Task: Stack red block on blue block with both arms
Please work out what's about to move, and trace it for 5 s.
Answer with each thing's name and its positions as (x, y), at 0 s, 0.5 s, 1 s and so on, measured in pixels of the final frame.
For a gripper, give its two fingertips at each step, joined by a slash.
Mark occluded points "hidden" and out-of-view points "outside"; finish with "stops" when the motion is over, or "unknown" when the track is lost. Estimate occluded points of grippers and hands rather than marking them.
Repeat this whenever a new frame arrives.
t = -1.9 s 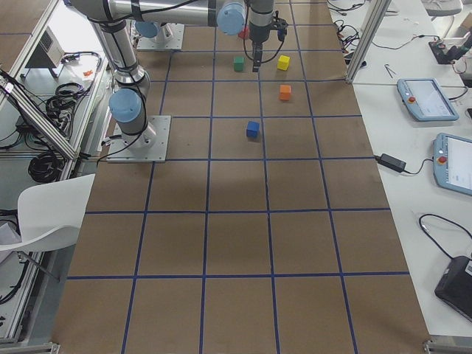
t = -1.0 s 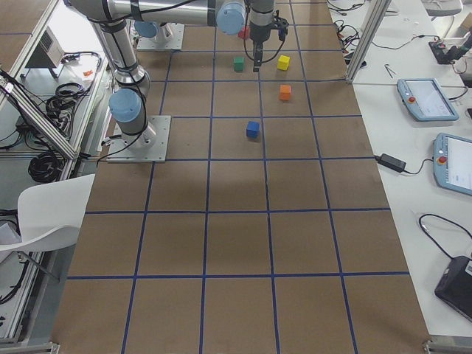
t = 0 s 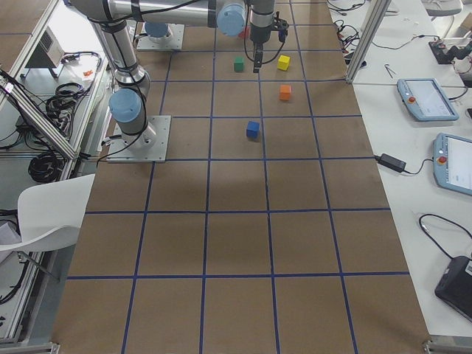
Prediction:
red block: (244, 32) (244, 32) (244, 32) (244, 32) hidden hidden hidden hidden hidden (247, 78) (247, 80)
robot's left gripper: (257, 4)/(254, 13) (249, 13)/(251, 22) (245, 21)/(252, 29) (242, 24)/(249, 31) (241, 25)/(248, 31) (241, 28)/(247, 33) (248, 23)/(251, 28) (259, 28)/(261, 34) (257, 53)/(259, 59) (250, 71)/(251, 77) (248, 78)/(249, 84)

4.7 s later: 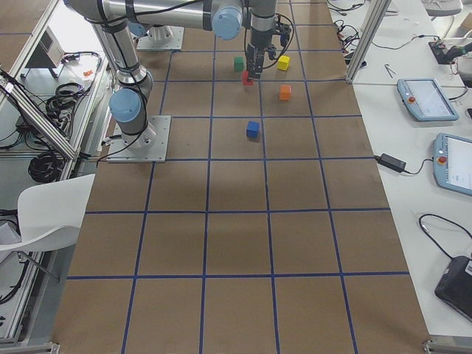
red block: (247, 78) (247, 81) (247, 84) (247, 84) (247, 84) (247, 84) (249, 82) (251, 81) (252, 88) (254, 100) (255, 112)
robot's left gripper: (249, 74)/(250, 80) (250, 76)/(251, 84) (256, 49)/(258, 61) (258, 12)/(260, 22) outside/(252, 2) outside/(249, 4) outside/(249, 7) stops
robot's right gripper: (258, 64)/(257, 78) (258, 64)/(258, 78) (255, 64)/(255, 79) (249, 62)/(251, 75) (248, 65)/(250, 78) (250, 69)/(252, 81) (245, 77)/(247, 89) (245, 81)/(246, 88) (254, 72)/(255, 79) (258, 90)/(256, 98) (253, 107)/(252, 116)

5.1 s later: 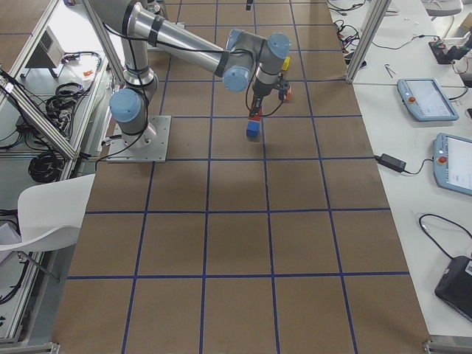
robot's right gripper: (253, 109)/(252, 117) (253, 113)/(252, 122) (251, 115)/(250, 124) (250, 117)/(249, 126) (251, 118)/(250, 127) (253, 119)/(252, 128) (254, 119)/(253, 128) (253, 119)/(251, 127) (251, 119)/(250, 127) (252, 118)/(250, 128) (255, 109)/(253, 124)

